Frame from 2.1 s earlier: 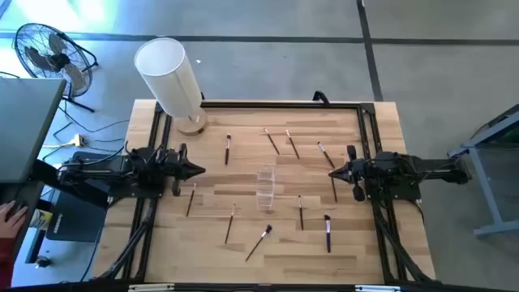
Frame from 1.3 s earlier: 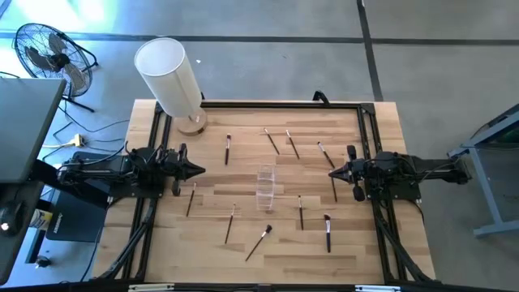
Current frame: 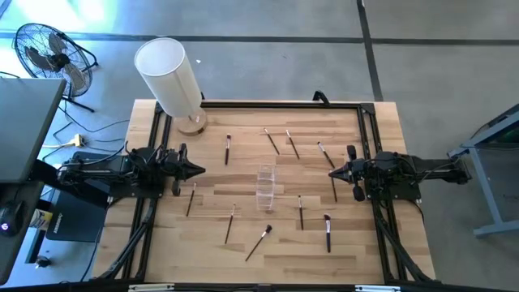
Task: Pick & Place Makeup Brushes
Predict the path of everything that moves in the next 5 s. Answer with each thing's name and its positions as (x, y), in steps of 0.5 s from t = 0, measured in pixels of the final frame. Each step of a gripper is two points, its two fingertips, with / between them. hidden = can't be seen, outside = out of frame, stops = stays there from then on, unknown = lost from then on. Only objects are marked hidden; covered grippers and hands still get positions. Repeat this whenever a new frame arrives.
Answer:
robot's right gripper: (329, 175)/(329, 175) (329, 175)/(329, 175) (329, 175)/(329, 175) (329, 173)/(329, 173) (323, 159)/(323, 159) (315, 136)/(315, 136) (315, 141)/(320, 137) (317, 142)/(322, 138) (315, 146)/(320, 143) (317, 147)/(318, 147) (319, 134)/(319, 134)

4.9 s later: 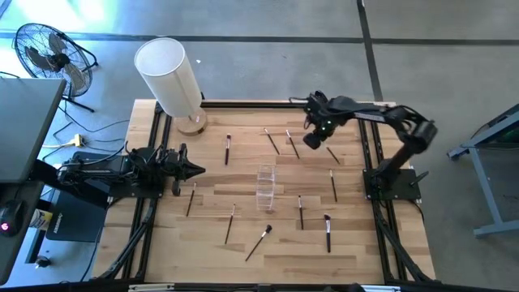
black makeup brush with tapered tip: (330, 152) (297, 132) (264, 147) (264, 156) (264, 160) (265, 162) (268, 167) stops
robot's left gripper: (205, 171)/(205, 171) (205, 171)/(205, 172) (205, 171)/(205, 171) (205, 171)/(205, 172) (205, 168)/(205, 168) (205, 168)/(205, 168) (205, 167)/(205, 167) (205, 167)/(205, 167) (205, 163)/(206, 165) (204, 156)/(206, 160) (187, 176)/(192, 178)
robot's right gripper: (320, 139)/(320, 139) (289, 122)/(289, 122) (262, 136)/(262, 136) (262, 148)/(262, 148) (259, 154)/(262, 150) (261, 156)/(264, 152) (266, 165)/(269, 160) (271, 169)/(277, 159) (278, 157)/(284, 151) (316, 172)/(317, 171) (327, 170)/(328, 169)

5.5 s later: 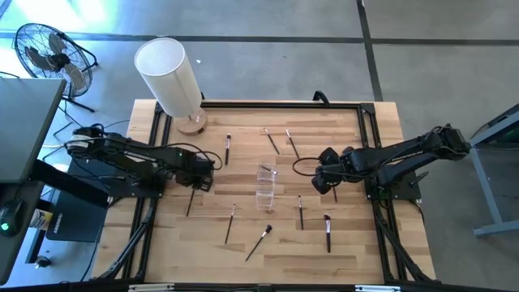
thin black makeup brush: (191, 200) (191, 200) (191, 200) (191, 200) (191, 200) (192, 200) (195, 200) (199, 200) (205, 198) (227, 188) (249, 178)
robot's left gripper: (191, 184)/(197, 186) (193, 179)/(199, 181) (193, 182)/(199, 183) (193, 183)/(198, 185) (193, 182)/(198, 184) (192, 180)/(198, 182) (193, 180)/(199, 182) (198, 182)/(198, 183) (216, 178)/(216, 178) (243, 163)/(243, 163) (269, 159)/(269, 159)
robot's right gripper: (327, 169)/(327, 168) (325, 170)/(325, 170) (325, 170)/(325, 170) (324, 170)/(324, 170) (324, 170)/(324, 170) (324, 170)/(324, 170) (324, 170)/(324, 170) (323, 171)/(323, 170) (324, 181)/(324, 181) (318, 196)/(318, 196) (317, 199)/(317, 199)

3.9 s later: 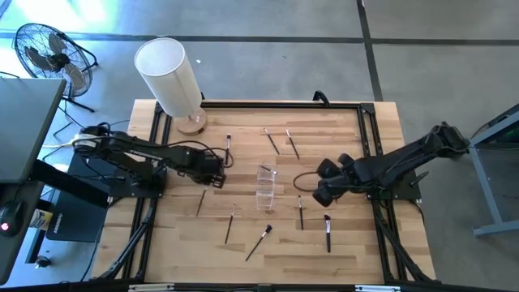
thin black makeup brush: (201, 200) (223, 190) (245, 180) (267, 170) (266, 174) (267, 183) (267, 186) (267, 186) (267, 186) (271, 187) (272, 188)
robot's left gripper: (209, 181)/(209, 181) (236, 165)/(236, 165) (268, 157)/(268, 157) (269, 162)/(269, 162) (269, 165)/(269, 165) (269, 163)/(272, 169) (235, 166)/(236, 167) (214, 174)/(214, 174) (208, 177)/(208, 177) stops
robot's right gripper: (323, 178)/(323, 178) (320, 193)/(320, 193) (317, 198)/(317, 198) (317, 200)/(317, 200) (317, 200)/(317, 200) (316, 196)/(316, 196) (308, 185)/(308, 185) (298, 191)/(298, 191) (297, 195)/(302, 194) (299, 195)/(303, 194) (295, 194)/(301, 192)

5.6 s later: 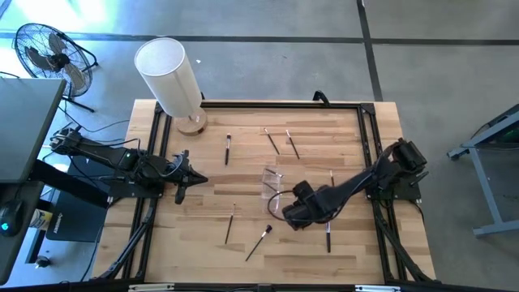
thin black makeup brush: hidden hidden (306, 210) (306, 210) (306, 210) (306, 210) (308, 214) (303, 212) (292, 179) (270, 186) (266, 195)
robot's right gripper: (299, 203)/(304, 201) (295, 205)/(299, 203) (307, 202)/(312, 200) (321, 204)/(324, 204) (319, 203)/(324, 204) (316, 202)/(321, 203) (316, 204)/(319, 205) (304, 193)/(305, 193) (289, 164)/(289, 164) (267, 173)/(267, 173) (263, 186)/(265, 184)

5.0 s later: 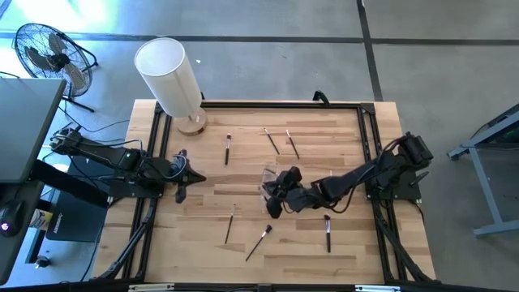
black makeup brush with wide head: (228, 149) (228, 149) (228, 149) (228, 149) (228, 149) (230, 151) (242, 150) (262, 140) (270, 151) (272, 158) (271, 162)
robot's left gripper: (206, 179)/(206, 179) (213, 171)/(214, 177) (223, 147)/(230, 151) (227, 137)/(234, 139) (227, 135)/(234, 137) (230, 138)/(232, 138) (247, 136)/(247, 136) (268, 121)/(268, 121) (274, 137)/(274, 137) (277, 146)/(278, 147) (276, 152)/(276, 153)
robot's right gripper: (263, 186)/(265, 184) (293, 171)/(297, 168) (330, 148)/(333, 147) (333, 157)/(335, 155) (330, 158)/(333, 156) stops

